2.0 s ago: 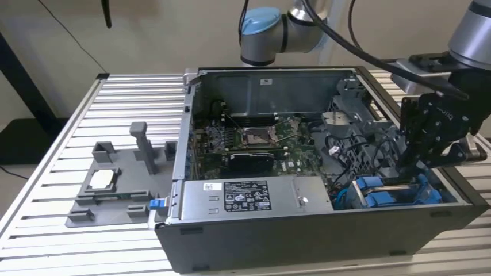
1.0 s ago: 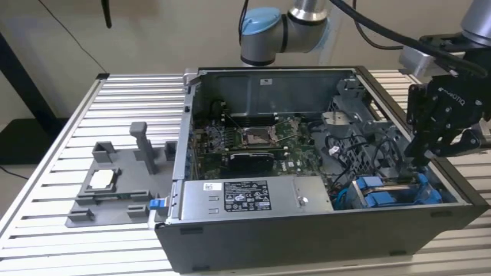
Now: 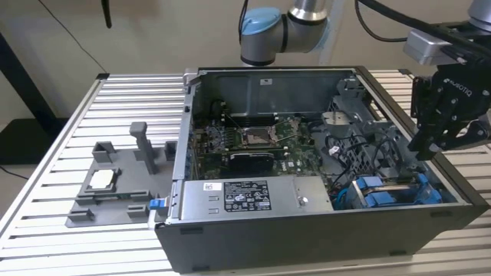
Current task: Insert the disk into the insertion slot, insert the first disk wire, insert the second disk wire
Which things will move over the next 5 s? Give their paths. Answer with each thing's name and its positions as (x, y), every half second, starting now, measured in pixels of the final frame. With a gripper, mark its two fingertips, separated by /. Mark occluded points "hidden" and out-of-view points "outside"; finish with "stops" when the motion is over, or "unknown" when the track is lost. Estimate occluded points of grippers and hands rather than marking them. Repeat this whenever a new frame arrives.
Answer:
gripper: (415, 151)/(421, 159) (411, 146)/(417, 153) (405, 139)/(412, 146) (403, 134)/(409, 141) (400, 133)/(406, 140) (396, 133)/(402, 140) (389, 133)/(394, 140) (382, 133)/(387, 140) (375, 133)/(381, 140) (373, 132)/(378, 139) (368, 130)/(373, 137)

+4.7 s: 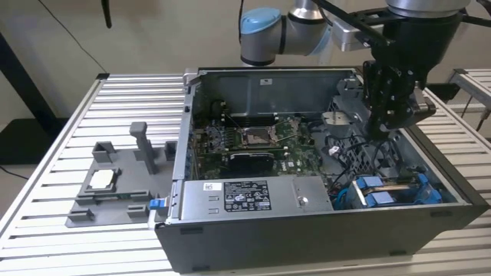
gripper: (372, 132)/(377, 139) (367, 129)/(372, 136) (367, 130)/(372, 137) (366, 132)/(371, 139) (365, 131)/(370, 137) (364, 132)/(369, 138) stops

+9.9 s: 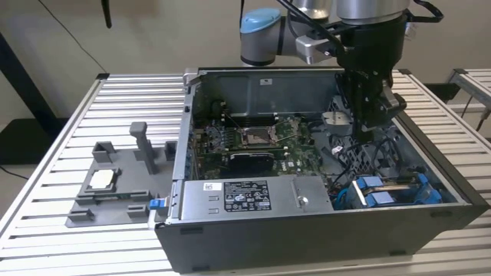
black disk wire with white tag: (348, 148) (348, 149) (350, 150) (351, 152) (353, 153) (355, 154) (355, 154) (354, 154) (355, 155) stops
gripper: (360, 138)/(361, 140) (360, 138)/(362, 140) (365, 140)/(367, 142) (369, 145)/(372, 147) (372, 152)/(375, 154) (376, 160)/(378, 162) (374, 160)/(377, 162) (372, 156)/(374, 158) (375, 159)/(377, 162) (378, 163)/(380, 166) (381, 166)/(384, 169)

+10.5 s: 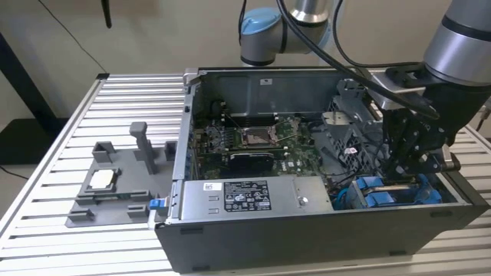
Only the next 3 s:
gripper: (388, 174)/(390, 177) (387, 175)/(389, 178) (387, 176)/(389, 178) (387, 176)/(389, 178) (386, 173)/(390, 180) (388, 169)/(393, 176) (391, 164)/(396, 171)

